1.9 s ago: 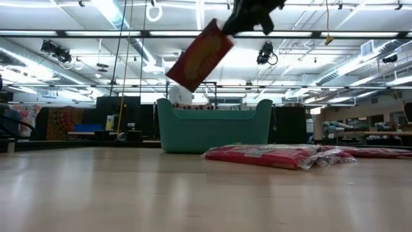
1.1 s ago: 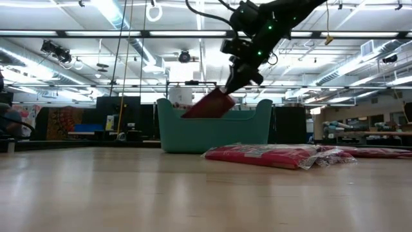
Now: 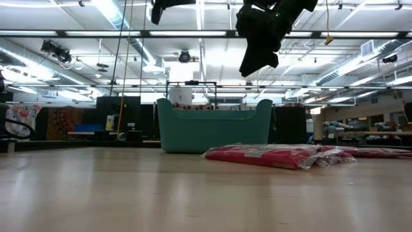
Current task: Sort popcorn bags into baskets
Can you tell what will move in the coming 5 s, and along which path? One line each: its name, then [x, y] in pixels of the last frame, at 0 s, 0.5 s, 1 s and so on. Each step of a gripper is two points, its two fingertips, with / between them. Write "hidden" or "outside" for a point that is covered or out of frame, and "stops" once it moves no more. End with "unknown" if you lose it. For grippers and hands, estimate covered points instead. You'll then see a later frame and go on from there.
red popcorn bag: [261, 155] [261, 155] [261, 155] [261, 155] [261, 155] [261, 155] [261, 156] [260, 156] [259, 156] [253, 158] [247, 159]
robot's left gripper: [196, 1]/outside [191, 14]/[193, 10] [194, 31]/[196, 28] [206, 29]/[209, 23] [206, 32]/[206, 26] [202, 64]/[201, 60] [197, 82]/[196, 77] [208, 83]/[207, 78] [225, 122]/[228, 120] [224, 155]/[227, 154] [211, 151]/[213, 150]
robot's right gripper: [241, 73]/[243, 76] [245, 68]/[247, 73] [292, 85]/[291, 88] [304, 84]/[304, 88] [310, 93]/[311, 100] [291, 91]/[300, 103] [282, 111]/[299, 128] [293, 128]/[307, 143] [314, 135]/[333, 154] [299, 136]/[320, 159] [295, 132]/[313, 154]

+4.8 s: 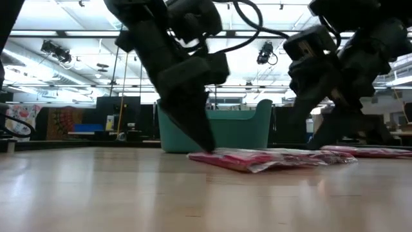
red popcorn bag: [248, 159] [244, 160] [240, 160] [248, 160] stops
robot's left gripper: [214, 150]/[216, 150] [210, 151]/[211, 151] [209, 152]/[210, 151] [210, 153]/[210, 152] [207, 139]/[207, 137] [194, 144]/[199, 140] [196, 126]/[202, 119] [193, 113]/[200, 103] [191, 133]/[203, 121] [185, 158]/[201, 146] [185, 159]/[197, 148]
robot's right gripper: [292, 127]/[311, 150] [295, 132]/[314, 154] [297, 131]/[315, 153] [299, 134]/[315, 154] [316, 135]/[334, 157] [295, 116]/[305, 131] [305, 119]/[307, 132] [308, 115]/[307, 128] [294, 108]/[291, 120] [287, 100]/[284, 114] [283, 102]/[281, 114]

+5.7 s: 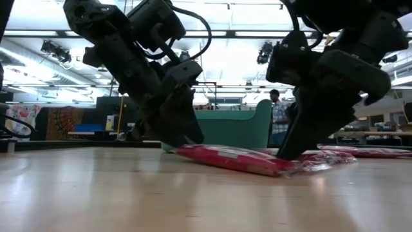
red popcorn bag: [242, 160] [236, 159] [236, 155] [240, 143] [249, 96] [235, 90] [217, 102] [209, 109] [207, 118] stops
robot's left gripper: [191, 152]/[203, 144] [193, 153]/[205, 140] [201, 145]/[205, 140] [208, 129]/[209, 128] [224, 79]/[224, 78] [217, 74]/[217, 74] [199, 89]/[199, 89] [187, 97]/[193, 94] [181, 79]/[189, 76] [222, 36]/[225, 25] [225, 26]/[228, 12]
robot's right gripper: [289, 165]/[285, 166] [274, 163]/[271, 163] [272, 162]/[269, 163] [278, 149]/[276, 152] [295, 76]/[297, 81] [297, 43]/[300, 50] [293, 42]/[297, 50] [297, 41]/[300, 51] [299, 41]/[301, 51] [290, 47]/[293, 57] [300, 121]/[304, 123]

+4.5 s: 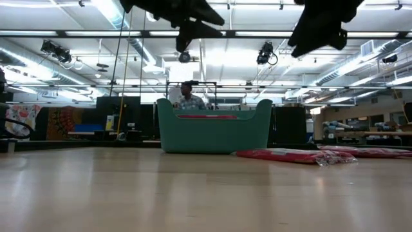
robot's left gripper: [222, 36]/[225, 25] [225, 26]/[228, 12] [225, 22]/[227, 7] [224, 22]/[226, 7] [217, 30]/[219, 14] [227, 70]/[232, 54] [238, 106]/[246, 92] [255, 132]/[267, 123] [243, 144]/[251, 139] [186, 162]/[189, 160] [185, 99]/[187, 95]
robot's right gripper: [290, 47]/[293, 57] [300, 121]/[304, 123] [293, 147]/[298, 147] [266, 128]/[268, 141] [288, 90]/[287, 107] [346, 108]/[343, 118] [357, 87]/[354, 102] [361, 75]/[360, 92] [350, 80]/[350, 94] [348, 80]/[347, 94] [318, 63]/[316, 77]

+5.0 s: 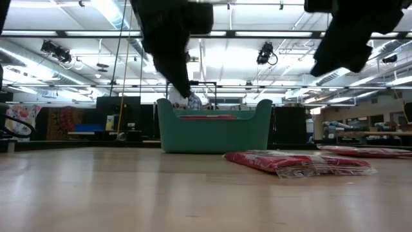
red popcorn bag: [297, 163] [297, 163] [297, 163] [293, 161] [305, 161] [285, 95] [254, 39] [231, 51] [201, 70] [188, 89] [204, 104]
robot's left gripper: [185, 99]/[187, 95] [202, 45]/[204, 36] [208, 4]/outside [207, 4]/outside [207, 5]/outside outside outside outside outside outside outside
robot's right gripper: [318, 63]/[316, 77] [306, 60]/[300, 72] [321, 141]/[307, 142] [322, 179]/[306, 172] [320, 164]/[319, 164] [283, 52]/[283, 52] [256, 3]/[256, 3] [234, 16]/[234, 16] [205, 43]/[205, 43] [187, 62]/[187, 63] [223, 98]/[223, 98]

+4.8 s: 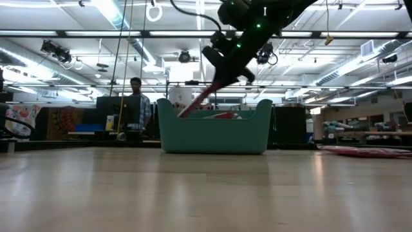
red popcorn bag: [198, 101] [212, 109] [220, 114] stops
red popcorn bag: [367, 152] [367, 152] [367, 152] [367, 152] [367, 152] [365, 153] [363, 154] [351, 156] [349, 156] [348, 157] [342, 163]
robot's right gripper: [209, 90]/[209, 90] [238, 106]/[238, 106] [242, 113]/[247, 115] [252, 97]/[257, 99] [293, 102]/[298, 102] [334, 138]/[342, 138] [354, 154]/[363, 155] [321, 135]/[328, 143] [333, 136]/[337, 139] [343, 157]/[347, 157] [324, 119]/[323, 128]

